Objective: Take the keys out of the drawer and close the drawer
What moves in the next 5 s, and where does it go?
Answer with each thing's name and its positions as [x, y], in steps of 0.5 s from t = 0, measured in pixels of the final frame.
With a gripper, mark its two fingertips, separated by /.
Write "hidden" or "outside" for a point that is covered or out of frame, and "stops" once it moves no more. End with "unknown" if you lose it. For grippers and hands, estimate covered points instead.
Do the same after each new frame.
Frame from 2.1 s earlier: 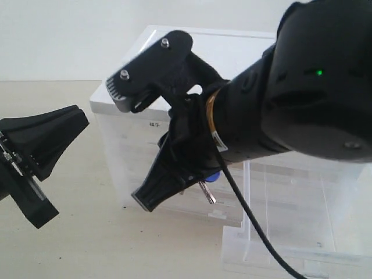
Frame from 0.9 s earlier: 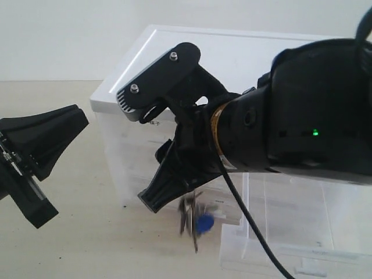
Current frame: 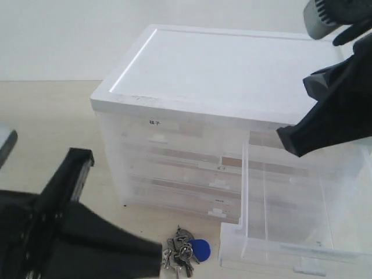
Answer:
small clear plastic drawer: [301, 208] [303, 202] [306, 195] [307, 170] [303, 158] [299, 150] [297, 147] [292, 139] [289, 135] stops
plastic drawer cabinet with white top: [231, 126] [233, 125] [235, 124] [237, 124] [237, 123] [237, 123] [237, 123] [238, 121] stops
robot's left gripper: [162, 254]/[161, 260] outside [316, 262]/[318, 267] [328, 214]/[330, 219] [314, 175]/[316, 178] [317, 174]/[319, 177] [310, 175]/[312, 178] [296, 142]/[298, 145] [293, 174]/[295, 177] [274, 145]/[276, 148] [276, 144]/[278, 146]
robot's right gripper: [309, 83]/[310, 83] [306, 76]/[306, 76] [305, 79]/[306, 78] [305, 80]/[305, 80] [304, 81]/[304, 80] [303, 83]/[304, 83] [303, 84]/[303, 84] [300, 85]/[301, 85] stops

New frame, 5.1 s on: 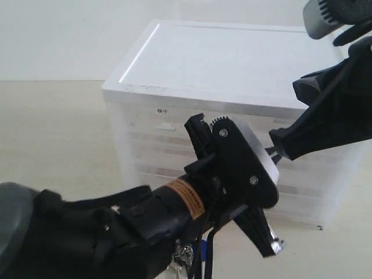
small clear plastic drawer: [289, 135] [289, 135] [289, 135] [289, 135] [290, 135] [286, 134] [281, 135] [298, 138] [305, 138] [286, 139] [271, 140]
plastic drawer cabinet with white top: [238, 119] [238, 119] [238, 119] [238, 119] [238, 120] [235, 119] [228, 120] [237, 123] [241, 124] [225, 124] [213, 123]
robot's left gripper: [276, 157]/[278, 160] [68, 28]/[71, 29] [73, 52]/[75, 53] [104, 66]/[106, 66] [117, 58]/[119, 59] [125, 75]/[126, 75] [107, 92]/[109, 93] [102, 96]/[104, 96] [61, 61]/[64, 61] [91, 77]/[93, 77] [92, 83]/[94, 83]
robot's right gripper: [300, 86]/[300, 86] outside outside outside outside [357, 82]/[357, 82] [352, 76]/[352, 76] [314, 81]/[314, 81] outside [370, 88]/[370, 88] [329, 82]/[329, 82]

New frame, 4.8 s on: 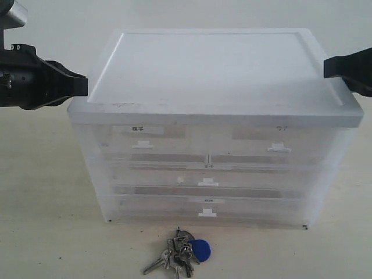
robot's left gripper: [94, 84]/[96, 84] [91, 81]/[93, 81] [92, 83]/[94, 84] [72, 52]/[75, 52] outside outside outside outside [92, 266]/[93, 270] outside [198, 270]/[199, 273]
robot's right gripper: [331, 86]/[331, 86] [329, 80]/[329, 80] [312, 65]/[312, 65] [347, 17]/[347, 17] outside outside outside outside outside outside outside

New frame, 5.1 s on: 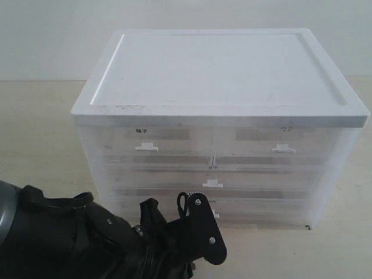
robot's left gripper: [192, 265]/[193, 268] [186, 251]/[187, 253] [212, 223]/[214, 227] outside outside outside outside outside outside outside outside

